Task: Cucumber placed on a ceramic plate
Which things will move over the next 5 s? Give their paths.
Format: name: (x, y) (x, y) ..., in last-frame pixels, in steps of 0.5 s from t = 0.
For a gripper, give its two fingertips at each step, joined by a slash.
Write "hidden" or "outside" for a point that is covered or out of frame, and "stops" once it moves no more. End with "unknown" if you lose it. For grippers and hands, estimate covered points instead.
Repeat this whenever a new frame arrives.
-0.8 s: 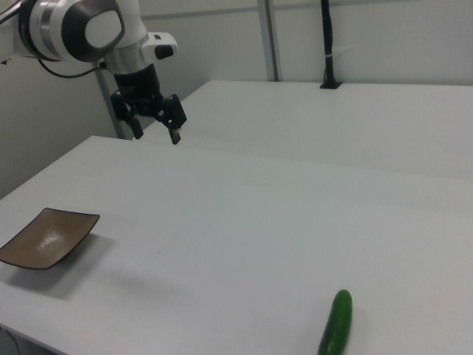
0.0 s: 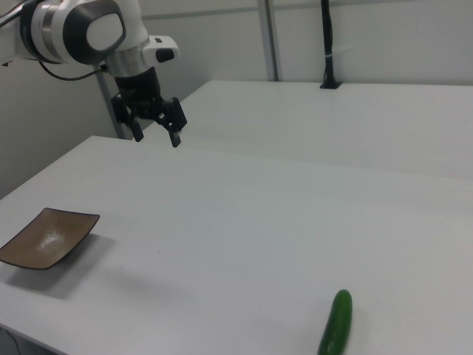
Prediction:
green cucumber: (336, 328) (336, 328) (336, 328) (336, 328) (336, 329) (334, 329) (333, 325) (323, 298) (271, 225) (194, 187) (117, 153)
gripper: (176, 145)/(142, 141) (216, 156)/(175, 155) (293, 213)/(249, 209) (346, 283)/(302, 274) (361, 318)/(317, 308) (361, 339)/(318, 329) (350, 340)/(329, 335) (345, 316)/(324, 312) (291, 231)/(269, 230) (214, 176)/(194, 176) (131, 162)/(114, 162)

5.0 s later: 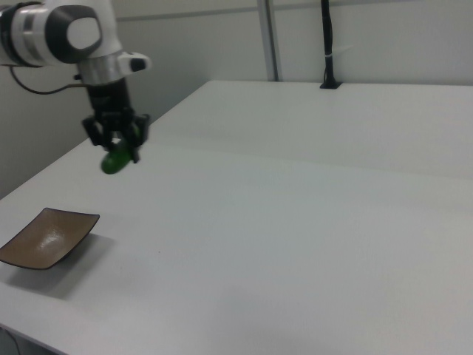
green cucumber: (122, 152) (54, 167) (41, 203) (44, 215) (47, 227) (50, 239) stops
gripper: (137, 162)/(120, 162) (71, 174)/(56, 173) (53, 212)/(40, 210) (52, 233)/(41, 230) (57, 241)/(46, 238) (58, 245)/(42, 241) (59, 223)/(37, 217) (70, 168)/(50, 160) (100, 149)/(83, 139) (148, 147)/(118, 139) (176, 148)/(141, 144)

